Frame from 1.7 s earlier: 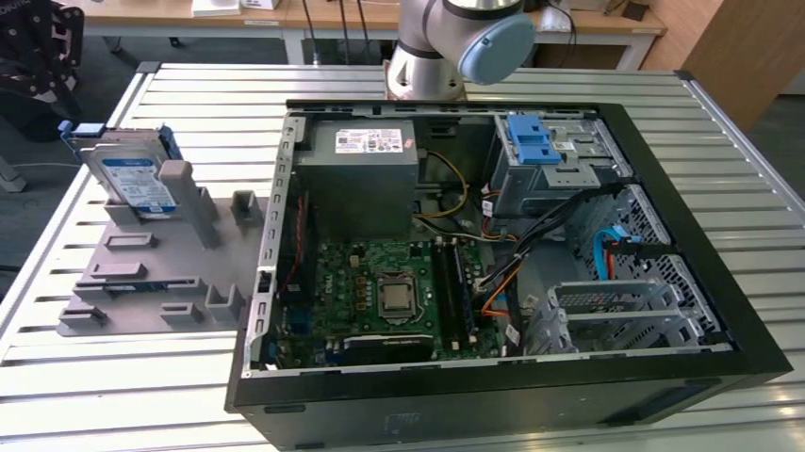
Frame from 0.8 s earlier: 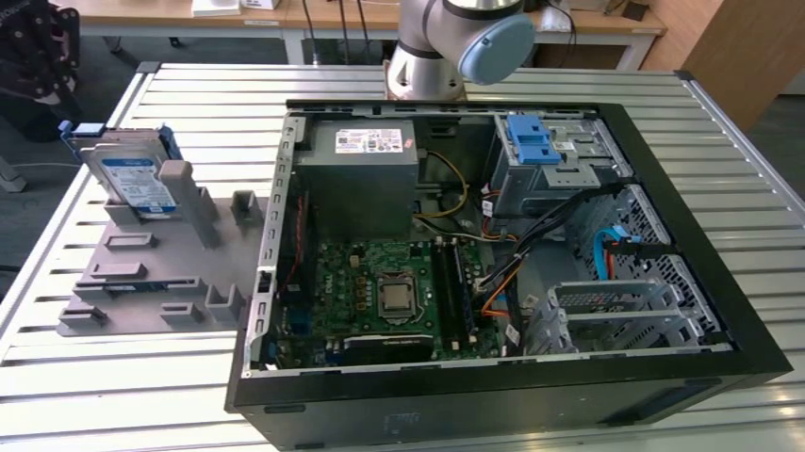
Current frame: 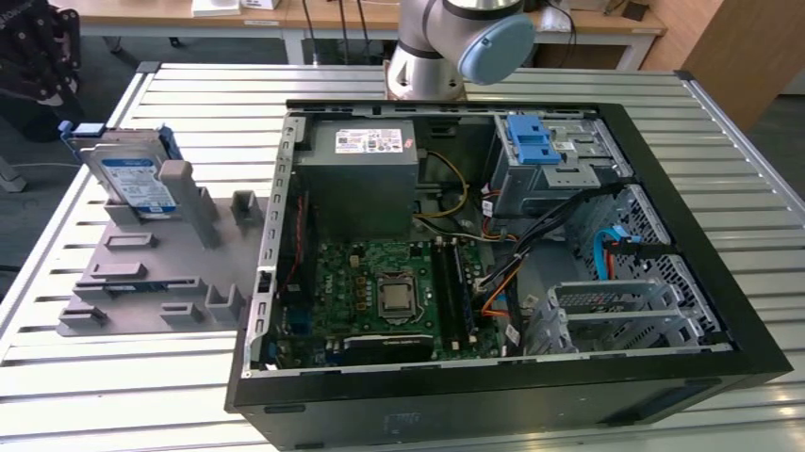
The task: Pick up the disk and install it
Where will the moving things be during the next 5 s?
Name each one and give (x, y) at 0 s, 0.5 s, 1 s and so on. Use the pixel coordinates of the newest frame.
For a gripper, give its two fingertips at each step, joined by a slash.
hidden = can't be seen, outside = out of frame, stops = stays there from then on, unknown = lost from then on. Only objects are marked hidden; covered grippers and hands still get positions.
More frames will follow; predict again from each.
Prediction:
gripper: (75, 122)/(74, 123) (83, 114)/(74, 124) (89, 113)/(71, 132) (92, 114)/(71, 138) (94, 119)/(74, 143) (95, 124)/(75, 149) (97, 127)/(77, 152) (98, 132)/(81, 154) stops

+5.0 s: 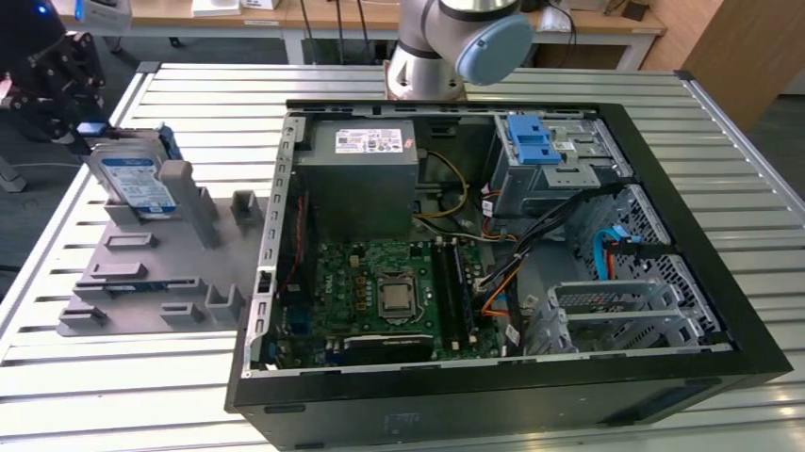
gripper: (101, 136)/(85, 156) (103, 135)/(85, 159) (106, 138)/(87, 162) (107, 140)/(89, 163) (109, 141)/(91, 164) (110, 143)/(93, 166) stops

